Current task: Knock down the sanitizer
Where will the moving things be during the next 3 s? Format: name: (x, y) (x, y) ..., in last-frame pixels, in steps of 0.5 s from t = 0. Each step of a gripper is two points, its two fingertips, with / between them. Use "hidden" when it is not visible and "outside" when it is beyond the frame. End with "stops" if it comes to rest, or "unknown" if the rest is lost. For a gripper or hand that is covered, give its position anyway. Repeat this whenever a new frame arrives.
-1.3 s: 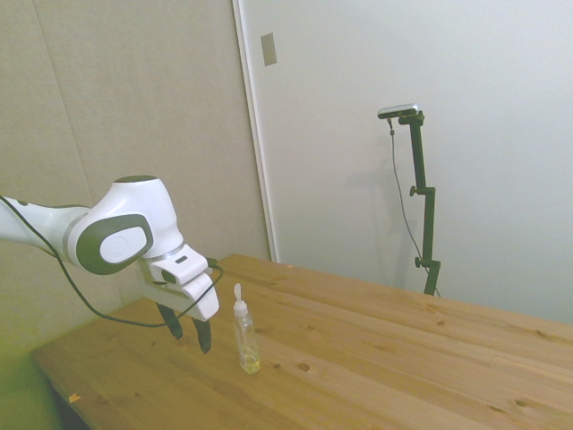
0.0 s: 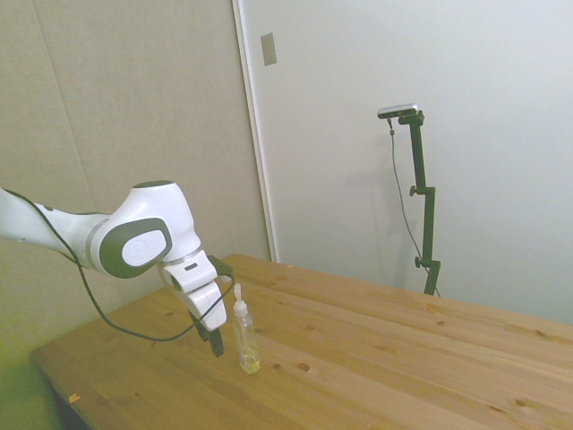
clear sanitizer pump bottle: (246, 335) (246, 335) (247, 335) (271, 337) (291, 339) stops
gripper: (219, 350)/(206, 335) (223, 342)/(217, 335) (233, 337)/(232, 337) (256, 327)/(256, 327) (283, 324)/(283, 324) (294, 317)/(294, 317) (291, 317)/(289, 316)

